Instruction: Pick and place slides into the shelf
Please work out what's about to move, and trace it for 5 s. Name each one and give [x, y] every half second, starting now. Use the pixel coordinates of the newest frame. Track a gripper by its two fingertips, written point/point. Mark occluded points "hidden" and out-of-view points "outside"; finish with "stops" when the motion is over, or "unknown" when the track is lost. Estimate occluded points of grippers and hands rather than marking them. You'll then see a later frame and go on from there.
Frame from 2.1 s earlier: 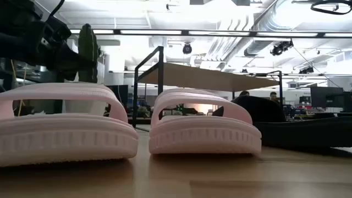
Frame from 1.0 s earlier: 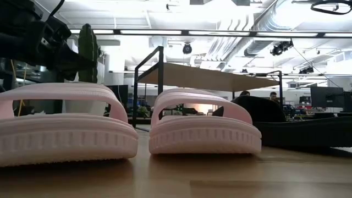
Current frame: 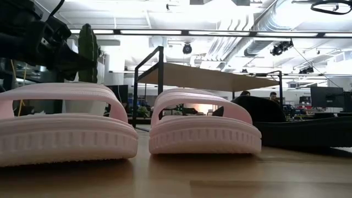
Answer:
robot's left gripper: [98, 59]/[98, 59] [98, 59]/[98, 59] [98, 59]/[98, 59] [98, 59]/[98, 59] [98, 59]/[98, 59] [98, 59]/[98, 59] [98, 59]/[98, 59] [98, 59]/[98, 59] [100, 57]/[100, 57] [99, 57]/[99, 57] [101, 51]/[101, 51]
robot's right gripper: outside outside outside outside outside outside outside outside outside outside [288, 21]/[288, 21]

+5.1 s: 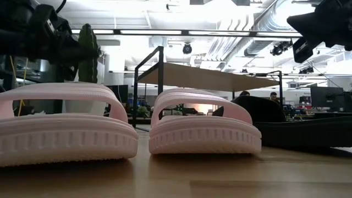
robot's left gripper: [101, 47]/[101, 47] [101, 32]/[101, 32] outside outside outside outside outside outside stops
robot's right gripper: [288, 20]/[288, 21] [291, 9]/[291, 9] outside outside outside outside outside outside outside outside outside

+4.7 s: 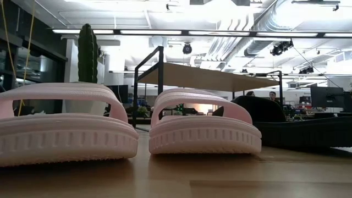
robot's right gripper: outside outside outside [284, 30]/[284, 30] [283, 65]/[279, 57] [272, 89]/[269, 79] [269, 94]/[265, 81] [259, 88]/[257, 72] [257, 96]/[255, 81] [249, 115]/[248, 97] [247, 114]/[247, 97]

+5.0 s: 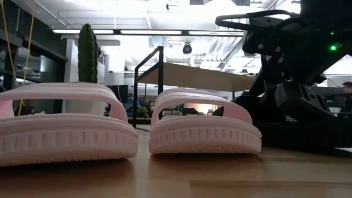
black slide sandal: [289, 125] [289, 125] [289, 124] [288, 118] [286, 102] [288, 90] [288, 63] [293, 46] [290, 34] [282, 26] [273, 25]
robot's right gripper: [247, 114]/[247, 97] [248, 110]/[247, 100] [248, 106]/[248, 105] [250, 107]/[250, 107] [255, 89]/[255, 89] [263, 79]/[263, 79] [268, 56]/[268, 56] [272, 42]/[272, 42] [268, 31]/[268, 31] [262, 20]/[262, 20] [260, 21]/[260, 21]

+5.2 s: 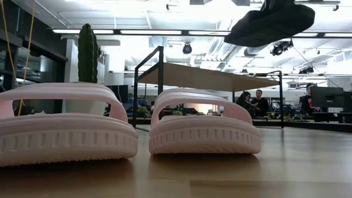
black slide sandal: [269, 26] [253, 35] [245, 42] [243, 48] [244, 52] [246, 56] [247, 61] [250, 65] [256, 67] [261, 70] [262, 71]
black-framed wooden shelf: [207, 84] [207, 84] [207, 84] [207, 84] [207, 84] [208, 84] [208, 85] [211, 85] [216, 85] [220, 86] [220, 86]
robot's right gripper: [257, 23]/[257, 23] [244, 34]/[244, 34] [235, 42]/[235, 42] [234, 47]/[234, 47] [236, 52]/[236, 52] [234, 64]/[234, 64] [234, 66]/[234, 66] [241, 68]/[241, 68] [247, 71]/[247, 71] [253, 73]/[253, 72] [256, 71]/[254, 69]

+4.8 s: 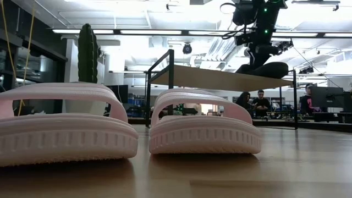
robot's right gripper: [254, 73]/[252, 72] [256, 63]/[255, 61] [246, 53]/[244, 53] [244, 51]/[244, 51] [242, 63]/[242, 63] [251, 67]/[251, 67] [260, 69]/[260, 69] [263, 69]/[263, 69] [265, 69]/[265, 69] [266, 69]/[266, 69] [260, 69]/[260, 69]

